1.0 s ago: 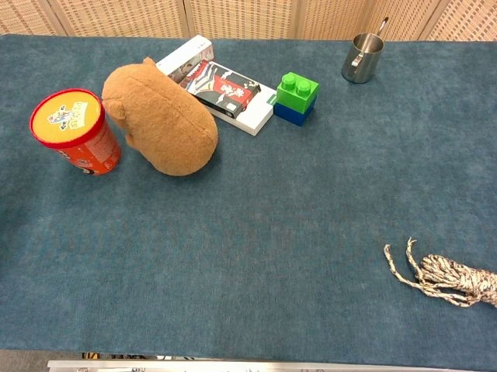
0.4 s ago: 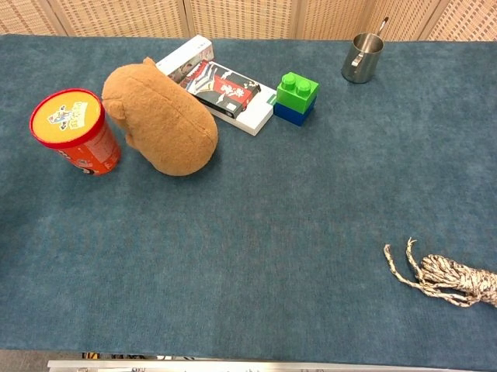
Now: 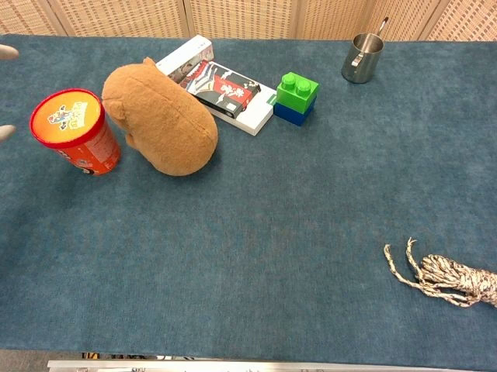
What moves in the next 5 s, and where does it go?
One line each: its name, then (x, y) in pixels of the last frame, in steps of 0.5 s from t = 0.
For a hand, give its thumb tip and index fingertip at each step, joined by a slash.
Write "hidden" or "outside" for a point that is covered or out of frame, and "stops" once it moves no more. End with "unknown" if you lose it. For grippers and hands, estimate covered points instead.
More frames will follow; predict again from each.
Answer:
five-fingered robot hand: (14, 129)/(17, 53) (85, 63)/(118, 43) (144, 67)/(162, 46) (165, 81)/(175, 56) (171, 95)/(179, 66) (186, 77)/(193, 48) (182, 84)/(185, 58) (175, 77)/(178, 53) (179, 77)/(180, 53) (191, 92)/(194, 66) (191, 80)/(194, 53)

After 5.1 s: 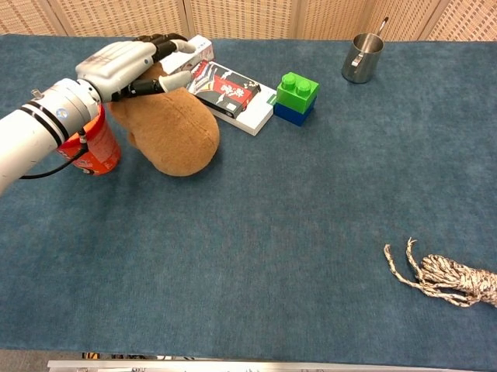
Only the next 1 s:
brown plush toy: (163, 119) (168, 128) (166, 121)
five-fingered robot hand: (190, 76)/(193, 49) (198, 95)/(203, 69) (183, 69)/(189, 41)

